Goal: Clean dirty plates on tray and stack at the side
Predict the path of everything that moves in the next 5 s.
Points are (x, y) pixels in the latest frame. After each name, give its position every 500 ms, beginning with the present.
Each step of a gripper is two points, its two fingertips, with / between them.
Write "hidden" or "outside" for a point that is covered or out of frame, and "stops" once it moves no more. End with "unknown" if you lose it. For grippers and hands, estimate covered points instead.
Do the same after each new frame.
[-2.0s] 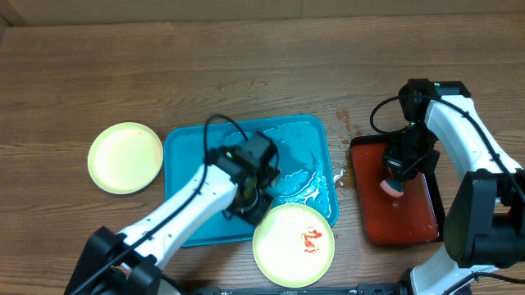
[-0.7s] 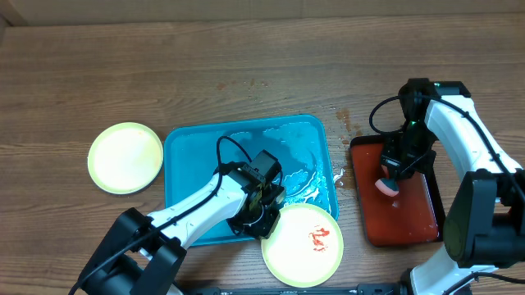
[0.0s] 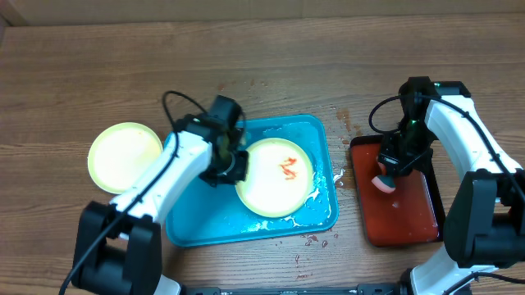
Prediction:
yellow plate with red sauce stain: (274, 178) (270, 190) (272, 190) (272, 190) (274, 186) (274, 181) (273, 179) (272, 179) (272, 181) (278, 182) (278, 185)
pink and green sponge: (385, 178) (328, 163) (287, 175) (270, 183) (285, 182) (298, 175) (281, 164) (263, 166) (258, 161) (289, 161) (272, 186)
robot's left gripper: (236, 180)/(237, 180) (235, 189)/(236, 189) (238, 189)/(238, 189) (238, 189)/(239, 189) (240, 189)/(240, 189) (239, 189)/(239, 189) (238, 189)/(238, 189) (238, 189)/(238, 189) (238, 190)/(238, 190) (242, 188)/(242, 188) (243, 188)/(243, 188)
robot's right gripper: (388, 179)/(388, 179) (327, 164)/(328, 164) (291, 176)/(291, 176) (270, 188)/(270, 188) (300, 198)/(300, 198) (298, 174)/(298, 174) (281, 165)/(281, 165) (262, 167)/(262, 167) (254, 163)/(254, 163) (299, 161)/(299, 161) (275, 188)/(275, 188)

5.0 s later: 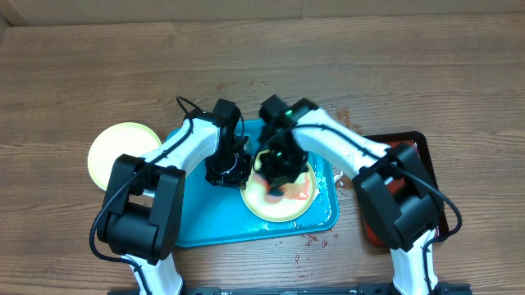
yellow plate with red sauce stain: (278, 185) (278, 185) (278, 185) (278, 185) (278, 185) (278, 185) (278, 185) (278, 185) (272, 171) (265, 154) (258, 136)
pink and green sponge: (272, 186) (272, 184) (300, 176) (345, 169) (393, 170) (398, 173) (390, 176) stops
robot's left gripper: (243, 188)/(243, 188) (242, 189)/(243, 189) (242, 189)/(243, 189) (242, 189)/(243, 189) (242, 189)/(243, 189) (242, 189)/(243, 189) (242, 189)/(243, 189) (242, 189)/(243, 189) (234, 180)/(235, 180) (219, 160)/(220, 160) (222, 121)/(222, 121)
robot's right gripper: (275, 188)/(275, 188) (275, 186)/(275, 186) (308, 183)/(308, 183) (340, 162)/(340, 162) (405, 165)/(405, 165) (404, 173)/(405, 173) (387, 173)/(406, 184) (397, 130)/(419, 139) (397, 120)/(422, 131) (395, 118)/(421, 128) (394, 116)/(421, 127)

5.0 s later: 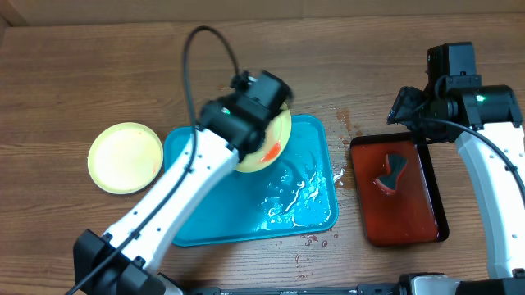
yellow plate with red sauce stain: (258, 136) (253, 129) (248, 124) (247, 124) (253, 132) (279, 163) (255, 147) (148, 149) (116, 167) (122, 159) (125, 154)
robot's left gripper: (222, 121)/(222, 121) (233, 110)/(233, 110) (232, 110)/(232, 110) (232, 110)/(232, 110) (232, 110)/(232, 110) (250, 145)/(250, 145) (213, 155)/(213, 154) (128, 178)/(129, 178) (102, 203)/(102, 202) (104, 198)/(105, 194) (106, 171)/(116, 155)

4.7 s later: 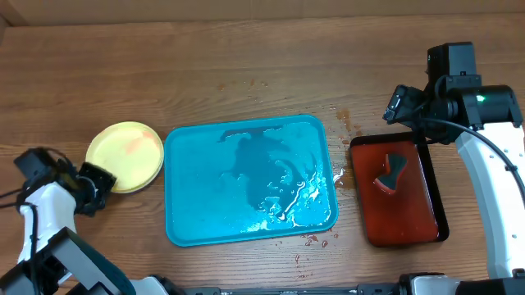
robot's left gripper: (109, 191)/(114, 180) (89, 159)/(104, 141) (77, 118)/(126, 113) (32, 202)/(116, 193) (50, 234)/(130, 224) (75, 253)/(145, 242) stops
robot's right gripper: (390, 115)/(425, 128) (390, 114)/(426, 125) (411, 74)/(469, 71) (447, 102)/(520, 94) (439, 119)/(508, 110) (435, 132)/(502, 123) (435, 132)/(502, 123) (435, 132)/(502, 124) (443, 122)/(514, 112) (400, 148)/(460, 130) (390, 169)/(442, 151)

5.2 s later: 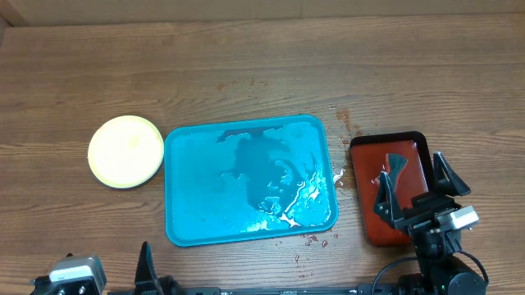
robot's left gripper: (76, 253)/(146, 242) (76, 253)/(146, 242) (76, 253)/(146, 242) (76, 253)/(146, 242) (75, 253)/(145, 242) (77, 174)/(148, 176) (136, 158)/(193, 173) (146, 160)/(200, 174) (173, 166)/(215, 181) stops
robot's right gripper: (384, 168)/(434, 151) (369, 171)/(410, 163) stops

